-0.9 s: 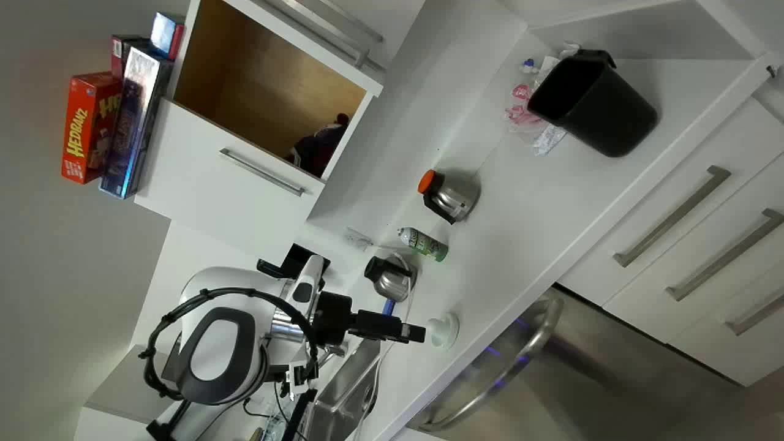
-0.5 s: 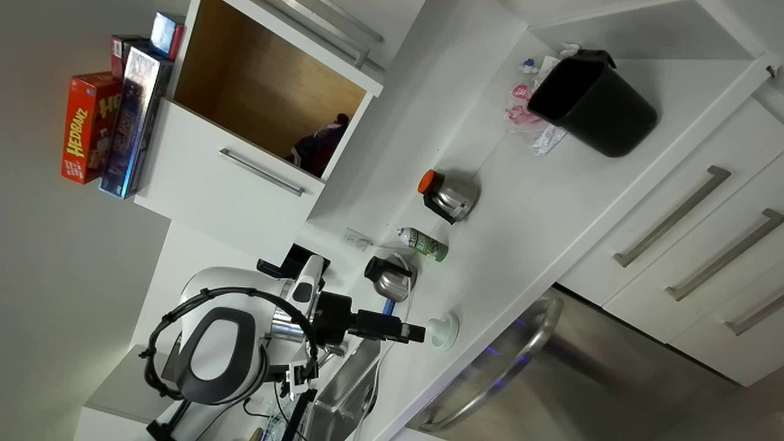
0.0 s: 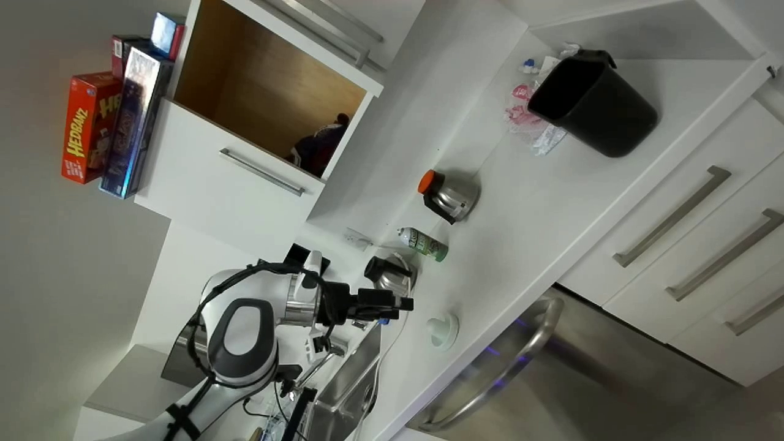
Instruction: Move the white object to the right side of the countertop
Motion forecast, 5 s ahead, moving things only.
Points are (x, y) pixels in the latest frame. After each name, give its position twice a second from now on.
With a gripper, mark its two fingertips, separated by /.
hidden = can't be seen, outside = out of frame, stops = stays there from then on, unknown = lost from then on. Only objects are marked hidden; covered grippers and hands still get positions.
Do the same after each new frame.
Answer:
white ring stacker base: (443, 330) (443, 330) (443, 330) (443, 330) (441, 330) (428, 306) (442, 252) (468, 222) (505, 219) (522, 226) (532, 230)
gripper: (412, 303)/(398, 313) (417, 297)/(402, 311) (432, 311)/(415, 325) (445, 326)/(429, 338) (445, 326)/(436, 334) (437, 307)/(429, 314) (449, 250)/(440, 257) (475, 218)/(463, 226) (512, 214)/(498, 222) (533, 225)/(517, 232) (531, 219)/(506, 231)

